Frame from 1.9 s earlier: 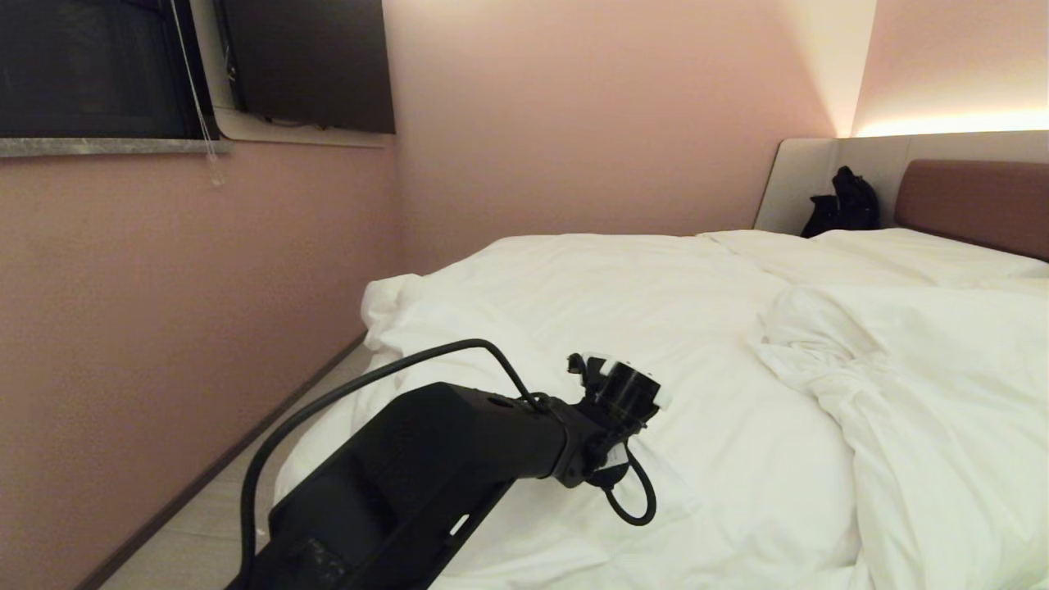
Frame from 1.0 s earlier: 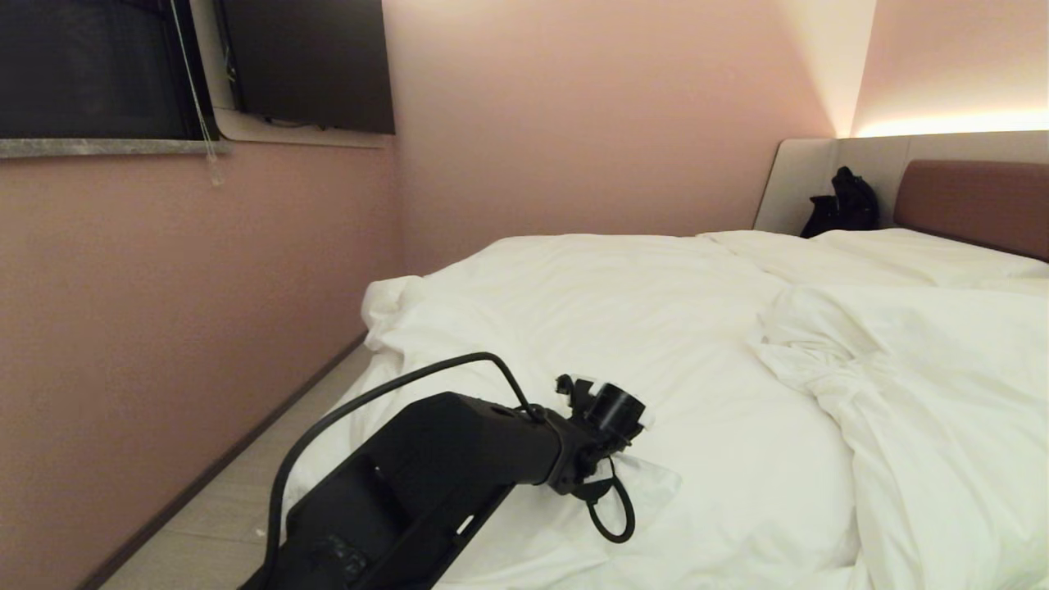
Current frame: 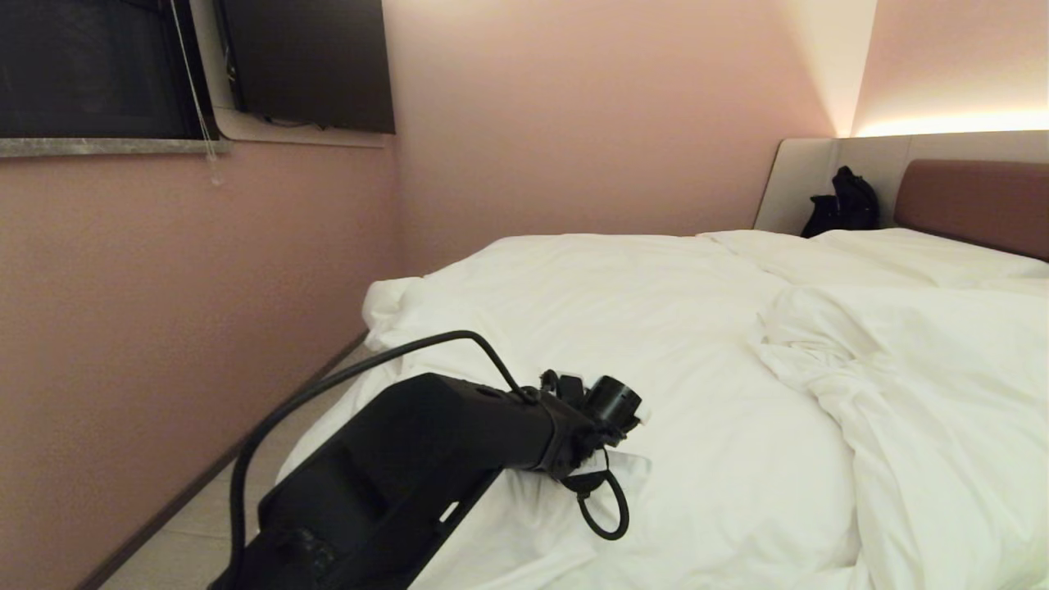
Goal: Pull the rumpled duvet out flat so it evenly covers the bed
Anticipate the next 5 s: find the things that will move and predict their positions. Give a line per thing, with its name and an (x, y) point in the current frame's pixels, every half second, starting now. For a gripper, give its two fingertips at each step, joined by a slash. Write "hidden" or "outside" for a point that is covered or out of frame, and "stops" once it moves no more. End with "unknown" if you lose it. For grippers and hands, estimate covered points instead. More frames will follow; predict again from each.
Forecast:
white duvet: (688, 415) (682, 416) (664, 420) (639, 424) (627, 429) (625, 431) (628, 431) (638, 429) (652, 428) stops
robot's left gripper: (546, 439)/(549, 439) (491, 407)/(495, 407) (342, 392)/(347, 391) (167, 446)/(174, 443) (32, 528)/(41, 524) outside outside/(6, 544) (23, 554)/(62, 534) (13, 527)/(107, 477) (74, 444)/(157, 405) (77, 356)/(81, 355)

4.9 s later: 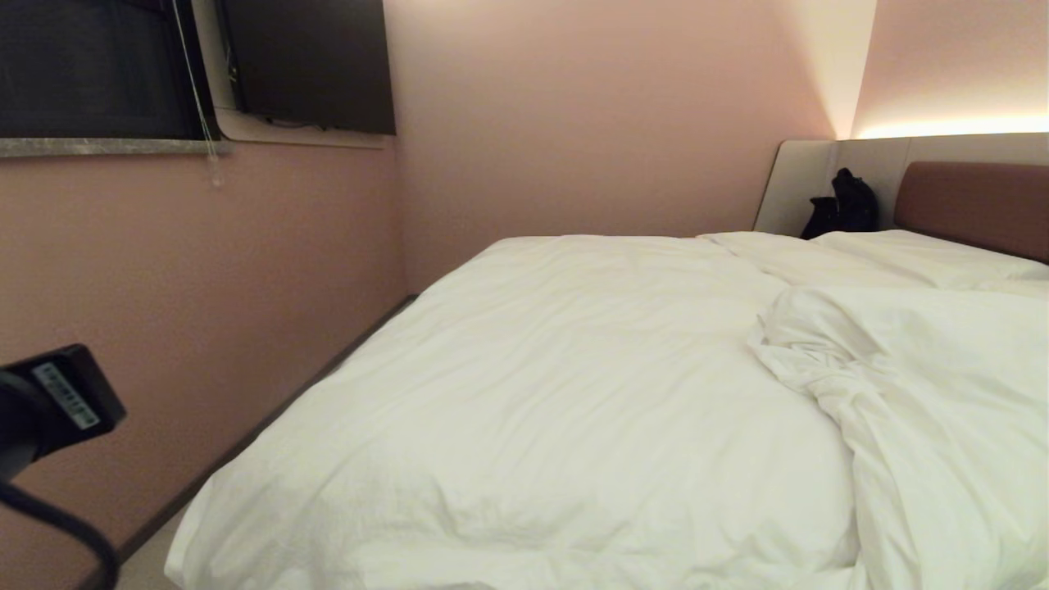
white duvet: (652, 428) (652, 428) (652, 428) (652, 428) (652, 428) (651, 427) (641, 423) (615, 420) (570, 418) (523, 418) (478, 416)
robot's left gripper: (97, 356)/(101, 355) outside outside outside outside stops

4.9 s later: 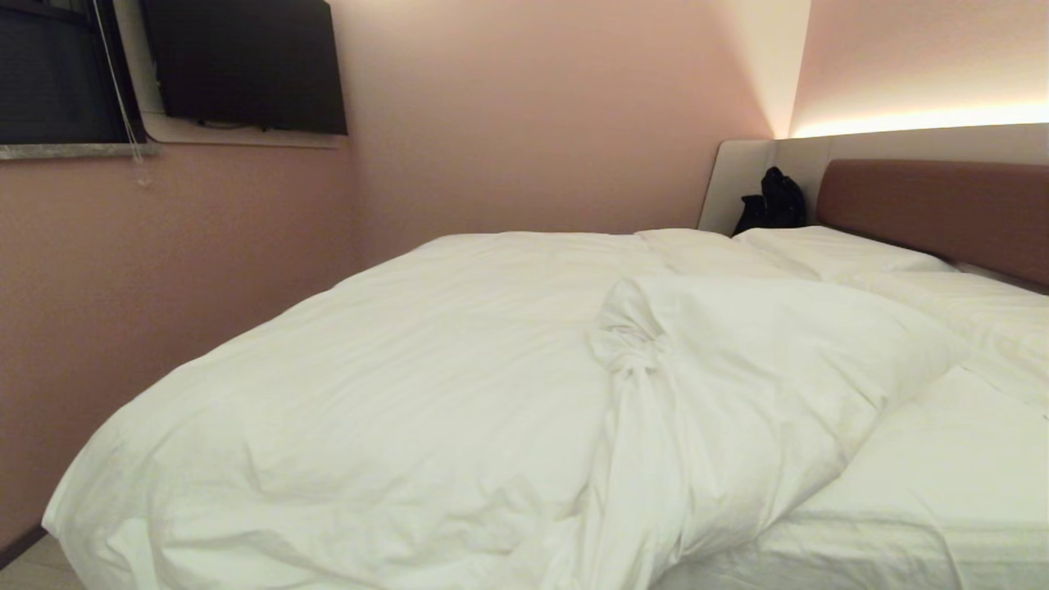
white duvet: (483, 416) (439, 416) (414, 415) (391, 414) (374, 413) stops
robot's right gripper: outside outside outside outside outside outside outside outside (818, 293)/(819, 293) (711, 315)/(711, 315) (661, 335)/(689, 329)

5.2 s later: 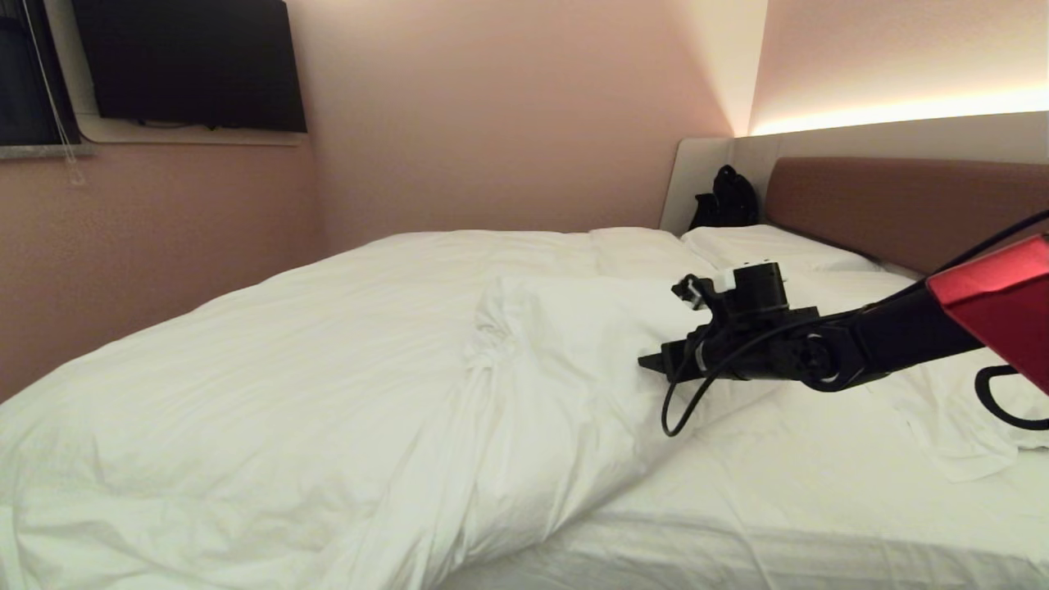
white duvet: (374, 413) (374, 413) (374, 413) (375, 412) (376, 412) (381, 411) (391, 411) stops
robot's right gripper: (651, 345)/(688, 337) (629, 372)/(675, 360) (621, 392)/(668, 379) (635, 395)/(657, 389) (658, 378)/(658, 378) (715, 363)/(715, 363) (791, 403)/(791, 403) (825, 453)/(835, 453) (792, 411)/(842, 411) (703, 337)/(762, 330) (616, 355)/(674, 339)

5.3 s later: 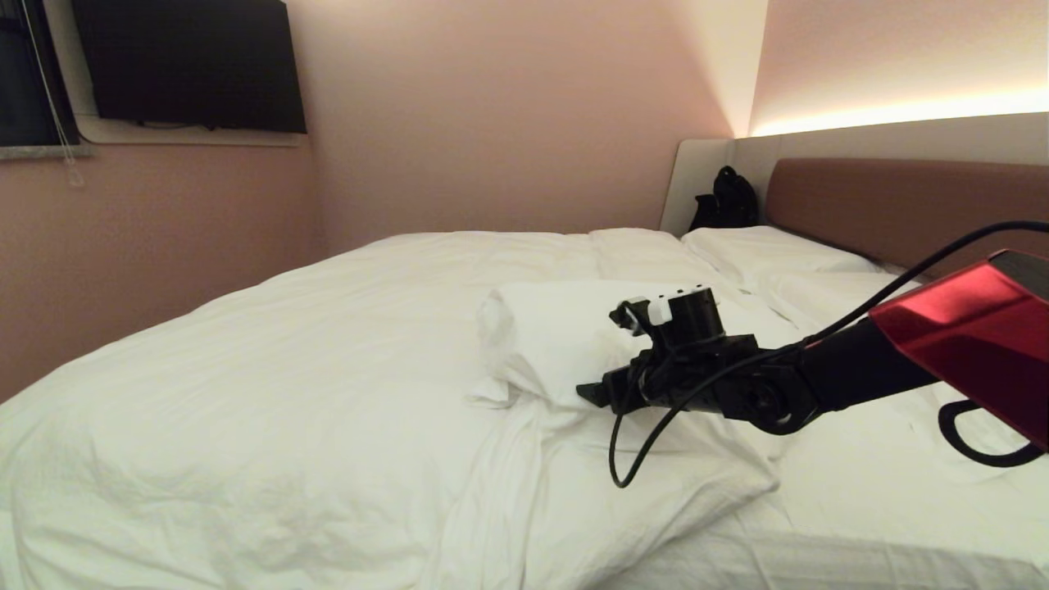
white duvet: (395, 415) (395, 415) (395, 415) (395, 415) (395, 415) (395, 415) (395, 415) (399, 416) (406, 420) (416, 424) (422, 428)
robot's right gripper: (587, 373)/(645, 353) (546, 399)/(606, 369) (545, 392)/(604, 366) (563, 393)/(619, 372) (569, 405)/(623, 385) (581, 404)/(613, 392) (598, 385)/(599, 385) (614, 371)/(615, 371) (691, 399)/(692, 399) (762, 438)/(764, 437) (745, 453)/(796, 435)

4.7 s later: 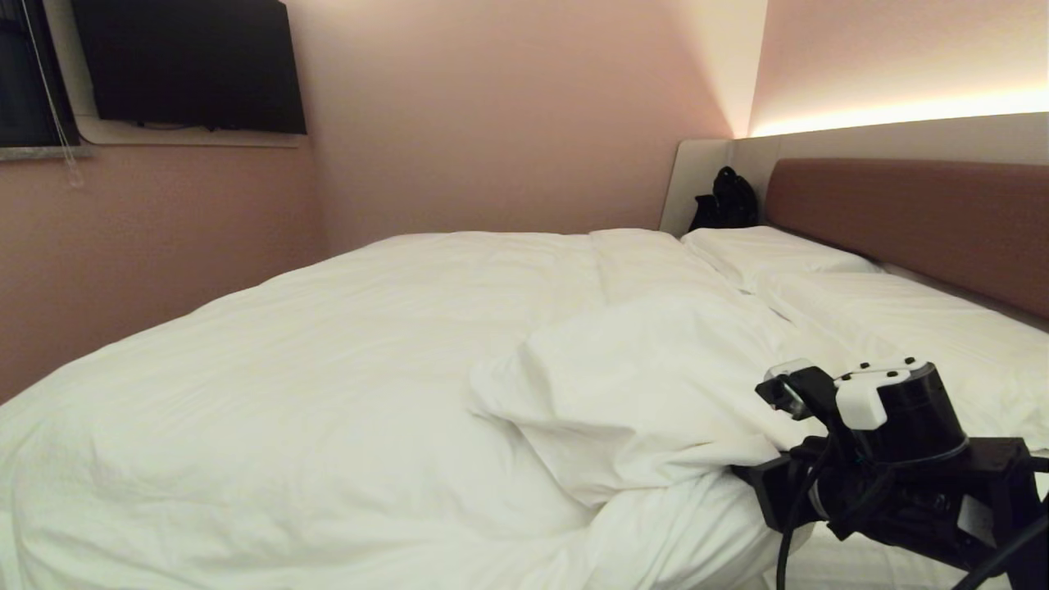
robot's right gripper: (757, 447)/(780, 439) (732, 441)/(792, 419) (665, 382)/(743, 344) (619, 341)/(645, 329) (567, 366)/(567, 366) (546, 420)/(554, 414) (520, 443)/(562, 411) (532, 441)/(582, 407) (565, 429)/(616, 399) (592, 402)/(648, 376) (602, 402)/(643, 383)

